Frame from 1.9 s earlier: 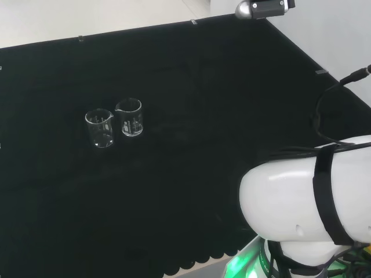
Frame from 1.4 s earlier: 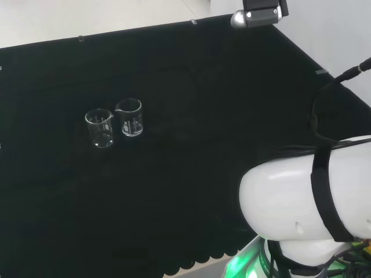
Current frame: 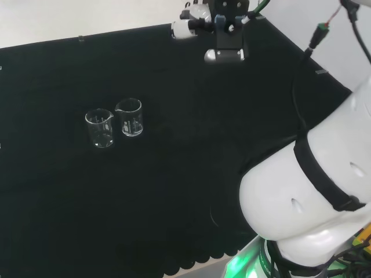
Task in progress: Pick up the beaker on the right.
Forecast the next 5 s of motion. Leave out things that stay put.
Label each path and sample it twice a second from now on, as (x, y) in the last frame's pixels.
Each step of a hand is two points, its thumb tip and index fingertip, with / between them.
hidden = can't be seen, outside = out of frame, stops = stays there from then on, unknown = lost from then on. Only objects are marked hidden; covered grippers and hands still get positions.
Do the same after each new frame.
five-fingered robot hand: (173, 27)/(174, 35) (176, 36)/(176, 42) (177, 44)/(177, 49) (175, 52)/(174, 56) (168, 65)/(169, 64) (162, 78)/(162, 67) (158, 95)/(157, 74) (155, 100)/(152, 76) (152, 105)/(147, 79) (149, 109)/(142, 81) (146, 112)/(138, 84)

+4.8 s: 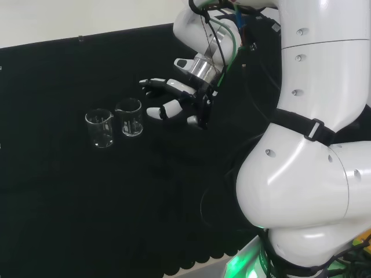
five-fingered robot hand: (147, 111)/(140, 83) (144, 114)/(136, 87) (140, 115)/(131, 88) (137, 116)/(127, 90) (134, 117)/(124, 92) (134, 116)/(125, 93) (134, 115)/(126, 91) (133, 117)/(125, 92) (134, 120)/(128, 95) (134, 116)/(128, 91) (132, 117)/(125, 93)

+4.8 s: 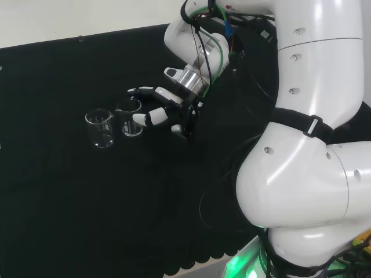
clear glass beaker: (130, 118) (129, 118) (128, 119) (128, 119) (127, 120) (127, 121) (129, 121) (130, 116) (134, 109) (137, 103) (137, 102)
five-fingered robot hand: (133, 116)/(128, 92) (129, 119)/(121, 94) (125, 122)/(115, 97) (123, 123)/(113, 99) (121, 125)/(114, 106) (120, 126)/(116, 110) (120, 128)/(119, 110) (121, 123)/(122, 105) (125, 116)/(125, 98) (128, 112)/(127, 93) (129, 111)/(126, 92)

